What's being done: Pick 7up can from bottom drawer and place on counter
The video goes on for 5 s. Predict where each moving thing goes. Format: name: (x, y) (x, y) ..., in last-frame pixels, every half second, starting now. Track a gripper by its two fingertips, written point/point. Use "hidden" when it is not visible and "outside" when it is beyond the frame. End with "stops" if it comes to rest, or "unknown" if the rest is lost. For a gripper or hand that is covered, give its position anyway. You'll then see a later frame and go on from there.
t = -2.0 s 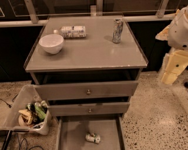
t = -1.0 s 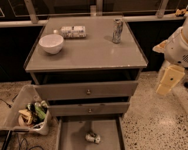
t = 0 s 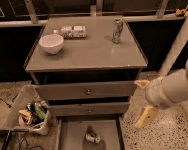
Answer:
robot gripper: (135, 82)/(137, 128) (131, 94)/(130, 135) (128, 99)/(126, 139) (122, 103)/(118, 142) (115, 107)/(111, 142) (110, 112)/(105, 145) (106, 117)/(102, 148) (105, 120)/(101, 149) (102, 122)/(98, 149) (99, 126)/(94, 149) (96, 129)/(92, 149)

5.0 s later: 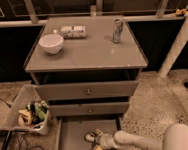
7up can: (93, 138) (93, 138) (93, 137) (90, 137) stops
robot gripper: (96, 129)/(92, 149) (96, 130)/(92, 149) (97, 132)/(92, 149) (95, 136)/(90, 149) (94, 137)/(90, 149) (95, 135)/(91, 149) (97, 132)/(92, 149) (96, 131)/(92, 149) (98, 130)/(91, 149) (100, 130)/(89, 149) (101, 131)/(83, 149)

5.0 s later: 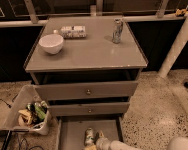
robot gripper: (101, 131)/(83, 149) (99, 132)/(81, 149) (96, 131)/(79, 149) (93, 130)/(76, 149) (93, 130)/(75, 148) (92, 129)/(74, 146) (91, 130)/(76, 144) (89, 130)/(77, 140) (87, 131)/(79, 139) (88, 130)/(80, 138) (90, 128)/(83, 136)

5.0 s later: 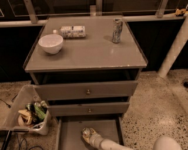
7up can: (90, 136) (96, 128) (98, 125) (98, 127) (98, 129) (102, 130) (105, 132) (110, 123) (114, 115) (115, 114) (120, 105)
robot gripper: (90, 128)/(83, 136) (96, 121)/(89, 128) (97, 118)/(92, 127) (97, 120)/(91, 129) (98, 122)/(92, 130) (101, 122)/(95, 132) (104, 123)/(98, 134) (109, 114)/(102, 126) (113, 107)/(106, 118) (114, 106)/(107, 117) (118, 97)/(112, 109)

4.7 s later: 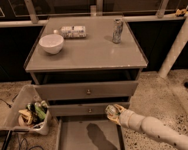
7up can: (116, 113) (123, 101) (125, 93) (125, 87) (125, 80) (124, 68) (121, 63) (115, 57) (105, 51) (95, 46) (90, 46)
robot gripper: (114, 105)/(108, 116) (120, 93)/(114, 105) (122, 84)/(116, 98) (121, 77)/(117, 93) (120, 69)/(117, 88) (119, 57)/(116, 76) (116, 53)/(113, 72) (110, 47)/(108, 65) (101, 41)/(98, 57) (91, 35)/(88, 49) (87, 35)/(83, 49)

